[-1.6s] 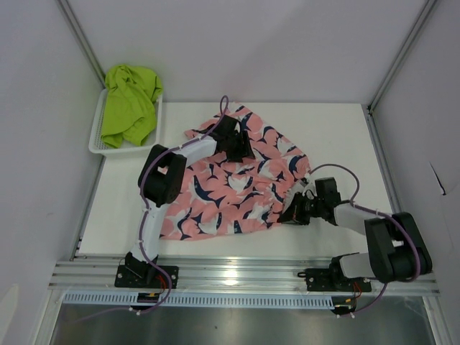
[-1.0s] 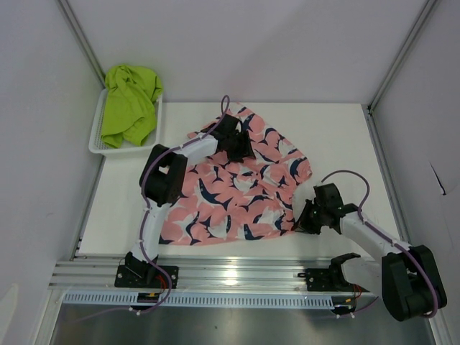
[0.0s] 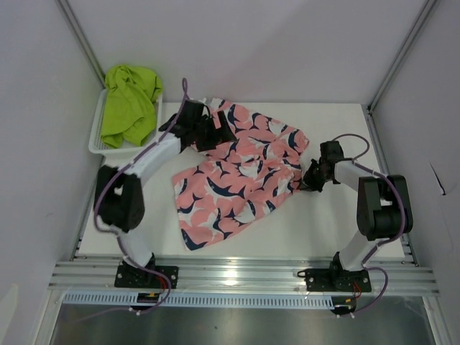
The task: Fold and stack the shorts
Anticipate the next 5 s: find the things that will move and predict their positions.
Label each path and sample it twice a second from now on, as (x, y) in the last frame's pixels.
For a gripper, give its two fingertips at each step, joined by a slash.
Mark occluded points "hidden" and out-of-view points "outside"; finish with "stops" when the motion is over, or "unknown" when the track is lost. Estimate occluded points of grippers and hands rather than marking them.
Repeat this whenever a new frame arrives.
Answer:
pink shark-print shorts: (238, 171) (240, 172) (242, 173) (246, 173) (255, 174) (264, 175) (264, 172) (264, 167) (262, 164) stops
robot's left gripper: (217, 147)/(237, 140) (191, 184)/(212, 178) (176, 206)/(196, 198) (173, 214)/(193, 205) (180, 218)/(199, 208) (189, 224)/(208, 214) (204, 205)/(212, 202) (207, 190)/(207, 190) (195, 174)/(205, 169) (193, 206)/(210, 195) (196, 226)/(209, 213)
robot's right gripper: (299, 188)/(299, 188) (307, 185)/(316, 191) (302, 200)/(311, 210) (301, 196)/(308, 206) (309, 191)/(309, 191) (331, 188)/(331, 188) (331, 191)/(331, 191) (329, 192)/(329, 192) (323, 190)/(323, 190) stops

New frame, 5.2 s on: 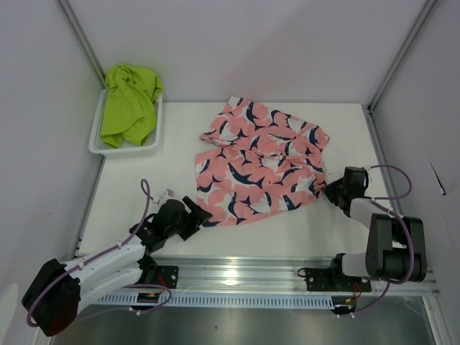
pink shark-print shorts: (261, 163) (261, 163) (261, 163) (261, 163) (260, 165) (260, 165) (260, 166) (260, 166) (258, 167) (262, 174) (270, 162)
robot's left gripper: (198, 227)/(210, 215) (203, 219)/(209, 212) (201, 216)/(208, 208) (201, 210)/(211, 203) (210, 215)/(217, 210) (209, 220)/(216, 215) (206, 225)/(215, 219) (207, 227)/(215, 221) (207, 229)/(207, 229) (198, 229)/(198, 229) (198, 171)/(198, 171)
robot's right gripper: (324, 189)/(324, 189) (324, 188)/(324, 188) (324, 188)/(324, 188) (323, 188)/(323, 188) (322, 187)/(322, 187) (322, 187)/(322, 187) (322, 187)/(322, 187) (321, 187)/(321, 187) (321, 192)/(321, 192) (326, 211)/(326, 211) (333, 202)/(333, 202)

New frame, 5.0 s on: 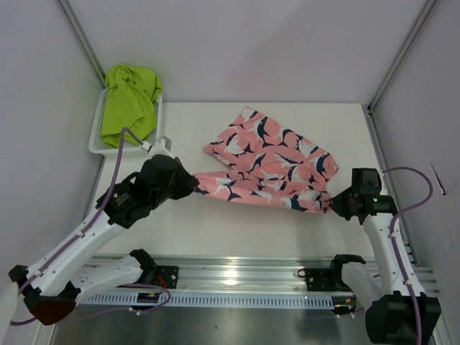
pink shark-print shorts: (271, 163) (264, 153) (264, 147) (261, 149) (235, 145) (223, 146) (236, 147) (243, 153) (242, 151) (245, 152) (244, 145)
robot's left gripper: (197, 181)/(197, 181) (205, 132)/(205, 132) (216, 106)/(216, 106) (210, 110)/(210, 110) (173, 141)/(173, 141) (179, 175)/(179, 175) (185, 156)/(185, 156) (185, 157)/(185, 157) (185, 128)/(185, 128) (194, 122)/(194, 122) (204, 103)/(204, 103)
robot's right gripper: (332, 206)/(332, 206) (336, 185)/(336, 185) (338, 174)/(338, 174) (332, 176)/(332, 176) (289, 161)/(289, 161) (279, 135)/(279, 135) (305, 164)/(305, 164) (317, 187)/(317, 187) (321, 172)/(321, 172) (321, 164)/(321, 164) (320, 153)/(320, 153)

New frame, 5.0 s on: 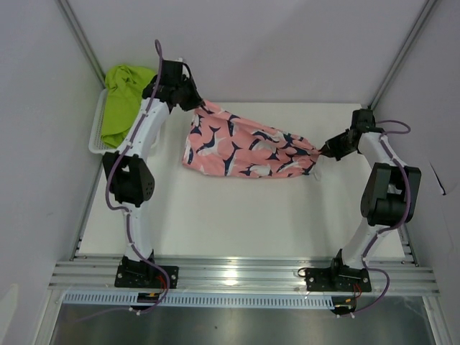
pink shark-print shorts: (244, 144) (248, 145) (250, 146) (250, 146) (251, 149) (250, 151) stops
robot's left gripper: (204, 105)/(204, 105) (190, 126)/(209, 116) (210, 125)/(232, 122) (234, 151)/(249, 150) (232, 180)/(241, 179) (226, 189)/(235, 189) (220, 173)/(230, 173) (222, 172)/(232, 173) (264, 163)/(274, 165) (273, 169)/(286, 173) (269, 166)/(285, 175)
robot's right gripper: (320, 153)/(320, 153) (319, 134)/(330, 153) (314, 145)/(319, 152) (306, 133)/(306, 133) (298, 150)/(298, 150) (299, 142)/(299, 143) (293, 173)/(293, 173) (296, 160)/(306, 170) (299, 180)/(308, 197) (302, 175)/(309, 192) (307, 173)/(311, 184)

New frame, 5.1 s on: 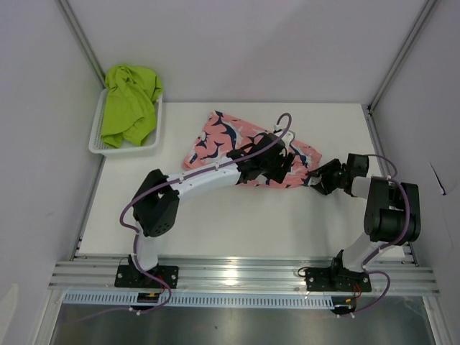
pink shark-print shorts: (249, 154) (248, 154) (245, 156) (243, 158) (242, 161) (242, 162) (241, 162) (242, 163) (247, 169) (252, 174) (253, 177)
robot's left gripper: (269, 166)/(285, 175) (268, 166)/(283, 178) (274, 184)/(285, 201) (283, 188)/(293, 206) (286, 197)/(286, 198) (286, 197)/(286, 197) (285, 197)/(285, 197) (284, 203)/(284, 203) (286, 206)/(286, 206) (270, 172)/(281, 178) (259, 173)/(267, 173)
robot's right gripper: (307, 174)/(311, 184) (307, 175)/(307, 175) (306, 180)/(306, 180) (303, 184)/(303, 184) (300, 188)/(300, 188) (296, 186)/(304, 200) (297, 188)/(302, 204) (297, 184)/(300, 194) (298, 190)/(298, 190) (304, 193)/(304, 193) (305, 197)/(305, 197)

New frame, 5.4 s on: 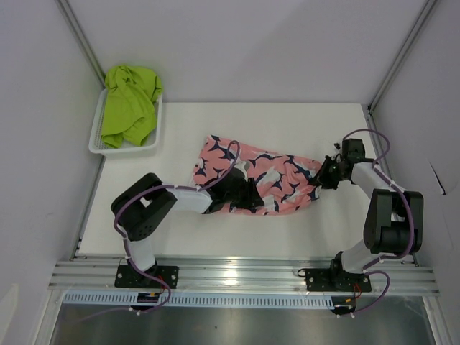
pink shark-print shorts: (253, 178) (254, 183) (255, 188) (254, 188) (248, 192) (246, 194) (245, 195) (244, 195) (244, 195) (241, 194) (236, 193)
robot's left gripper: (255, 203)/(263, 202) (261, 203)/(269, 201) (274, 206)/(287, 204) (216, 200)/(231, 195) (199, 206)/(214, 201) (205, 201)/(213, 199) (206, 200)/(214, 198) (205, 201)/(212, 199) (203, 204)/(210, 201) (201, 206)/(208, 204) (198, 207)/(205, 205)
robot's right gripper: (310, 185)/(310, 185) (296, 166)/(296, 166) (290, 158)/(290, 158) (288, 158)/(288, 158) (271, 162)/(271, 162) (243, 177)/(243, 177) (233, 189)/(233, 189) (216, 191)/(230, 189) (237, 177)/(237, 177) (225, 182)/(225, 182) (218, 185)/(218, 185)

